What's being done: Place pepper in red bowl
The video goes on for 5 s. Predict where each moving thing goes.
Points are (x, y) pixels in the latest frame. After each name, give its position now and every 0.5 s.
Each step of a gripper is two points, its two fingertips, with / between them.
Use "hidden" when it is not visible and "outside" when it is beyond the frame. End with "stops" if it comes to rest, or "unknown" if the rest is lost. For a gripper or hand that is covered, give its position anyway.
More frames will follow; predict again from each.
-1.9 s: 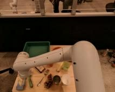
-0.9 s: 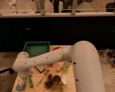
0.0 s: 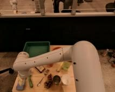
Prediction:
robot's right gripper: (32, 75)/(20, 86) (32, 75)/(20, 86) (32, 75)/(20, 86) (32, 75)/(20, 86) (32, 75)/(20, 86) (31, 75)/(20, 87) (33, 77)/(22, 89) (36, 79)/(25, 90) (36, 79)/(25, 90) (35, 80)/(24, 91) (35, 80)/(24, 91)

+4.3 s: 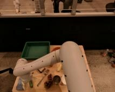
green pepper: (31, 82) (31, 82) (31, 82) (31, 82) (30, 82) (30, 83) (30, 82) (31, 81) (31, 79) (31, 76) (32, 71)
robot's right gripper: (35, 79)/(24, 91) (35, 80)/(24, 91) (35, 80)/(24, 91) (35, 80)/(24, 91) (33, 82)/(25, 90) (30, 85)/(29, 86) (30, 85)/(29, 85) (30, 83)/(30, 84) (31, 82)/(30, 82) (31, 79)/(30, 79) (32, 74)/(31, 74)

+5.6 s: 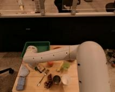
green pepper: (35, 66) (36, 65) (36, 65) (39, 61) (42, 57) (46, 55) (49, 54) (51, 53) (51, 52) (51, 51) (53, 50)
robot's right gripper: (35, 68)/(34, 69) (36, 67)/(35, 68) (36, 67)/(35, 68) (38, 63)/(37, 64) (41, 60)/(41, 60) (46, 58)/(46, 58) (49, 56)/(49, 57) (51, 55)/(50, 56) (51, 55)/(50, 56) (51, 53)/(50, 53) (53, 52)/(53, 52)

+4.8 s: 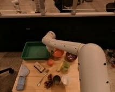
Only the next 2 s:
green pepper: (52, 50) (55, 49) (56, 49) stops
robot's right gripper: (52, 52)/(51, 52) (55, 51)/(54, 52) (56, 52)/(56, 52) (58, 52)/(56, 52) (60, 51)/(53, 52)

